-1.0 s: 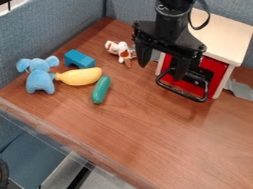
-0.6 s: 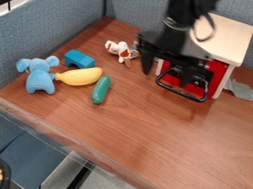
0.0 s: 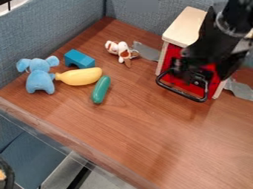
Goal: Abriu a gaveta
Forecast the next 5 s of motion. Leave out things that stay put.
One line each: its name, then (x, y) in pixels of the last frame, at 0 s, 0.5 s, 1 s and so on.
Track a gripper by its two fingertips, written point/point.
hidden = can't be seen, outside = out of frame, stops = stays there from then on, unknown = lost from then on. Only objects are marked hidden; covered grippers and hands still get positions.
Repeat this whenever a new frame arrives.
red drawer with black handle: (191, 75) (191, 75) (191, 75) (191, 75) (191, 75) (191, 75) (191, 75) (191, 75) (186, 77) (185, 79) (184, 81)
black robot gripper: (187, 84)/(223, 79) (174, 80)/(202, 66) (169, 91)/(196, 78) (170, 99)/(196, 87) (174, 104)/(200, 94) (171, 102)/(194, 92) (164, 103)/(187, 94) (171, 102)/(183, 95) (166, 101)/(174, 95) (163, 107)/(170, 101) (159, 113)/(167, 106)

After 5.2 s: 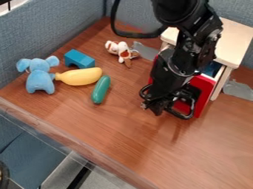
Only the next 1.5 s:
red drawer with black handle: (183, 82) (181, 85) (179, 87) (181, 91)
black robot gripper: (158, 115)/(165, 109) (153, 120)/(161, 112) (150, 122)/(159, 115) (156, 136)/(180, 127)

